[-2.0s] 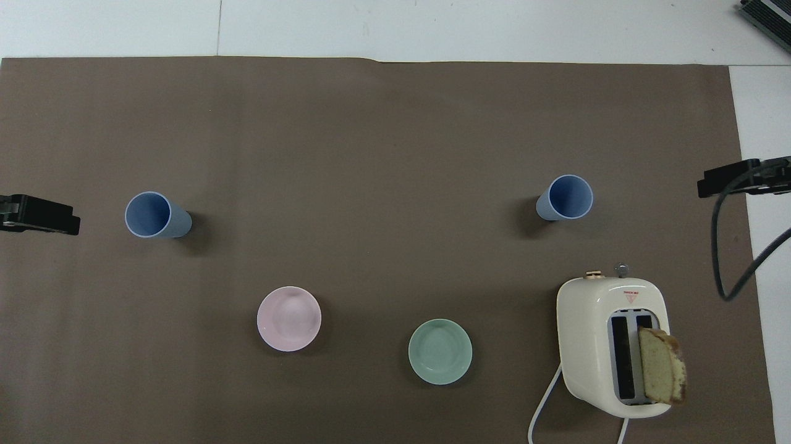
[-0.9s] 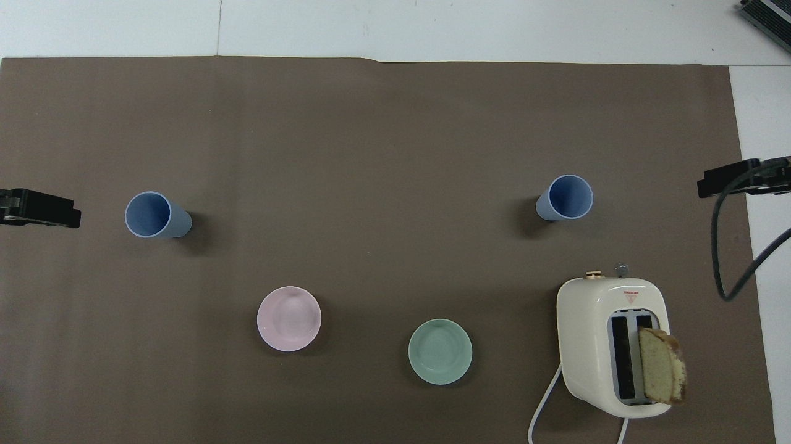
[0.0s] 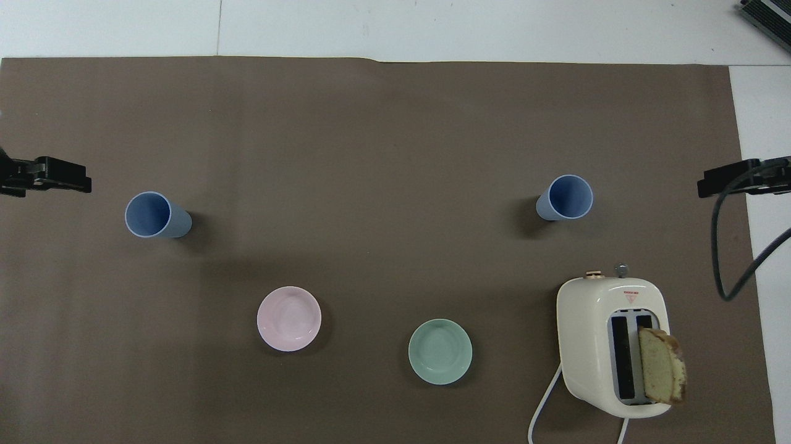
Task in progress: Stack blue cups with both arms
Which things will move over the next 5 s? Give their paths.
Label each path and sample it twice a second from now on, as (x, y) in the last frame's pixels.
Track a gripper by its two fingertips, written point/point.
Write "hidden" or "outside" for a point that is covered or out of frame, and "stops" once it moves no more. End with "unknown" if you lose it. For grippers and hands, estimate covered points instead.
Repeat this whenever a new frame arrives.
blue cup: (157, 216) (157, 216) (157, 216) (156, 201) (164, 176) (291, 185) (350, 201) (367, 206) (380, 215) stops
robot's left gripper: (102, 177)/(45, 183) (144, 208)/(96, 213) (145, 219)/(113, 223) (131, 204)/(129, 205) (162, 177)/(160, 178) (292, 197)/(290, 197) (341, 207)/(339, 208) (354, 215)/(352, 215) (362, 211)/(347, 215) (302, 172)/(252, 186) (215, 186)/(156, 191)
robot's right gripper: (775, 185)/(704, 189) (775, 185)/(704, 189) (775, 185)/(704, 189) (775, 185)/(704, 189) (775, 185)/(704, 189) (775, 185)/(704, 189) (775, 185)/(704, 189) (775, 185)/(704, 189) (775, 185)/(704, 189) (766, 184)/(696, 188) (718, 173)/(654, 178)

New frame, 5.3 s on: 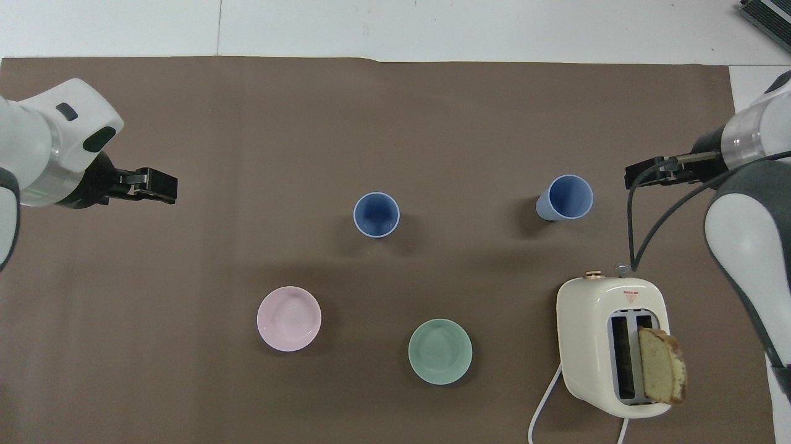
blue cup: (565, 199) (565, 199) (565, 199) (565, 199) (565, 199) (564, 197) (556, 189) (489, 187) (423, 184) (379, 183) (378, 189)
robot's left gripper: (169, 195)/(107, 196) (118, 217)/(50, 215) (122, 222)/(54, 219) (115, 221)/(46, 219) (95, 224)/(23, 223) stops
robot's right gripper: (688, 176)/(630, 182) (651, 175)/(599, 180) (628, 179)/(580, 185) (615, 180)/(570, 187) (602, 181)/(560, 190) (584, 185)/(572, 188) (573, 181)/(570, 181) (520, 177)/(517, 177) (437, 186)/(434, 185) (405, 185)/(402, 184) (406, 193)/(403, 193)

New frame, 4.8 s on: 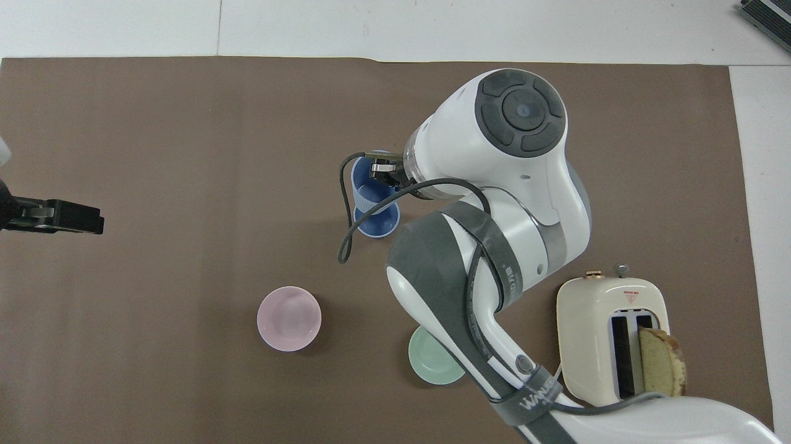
blue cup: (376, 185) (381, 195) (382, 199) (377, 205) (367, 218) (372, 213) stops
robot's right gripper: (405, 190)/(402, 190) (408, 197)/(405, 197) (409, 199)/(405, 198) (410, 201)/(397, 199) (416, 201)/(393, 197) (456, 185)/(407, 177) (559, 150)/(507, 151) (669, 142)/(608, 143) (722, 158)/(654, 159) (735, 159)/(667, 164) (745, 158)/(677, 164)

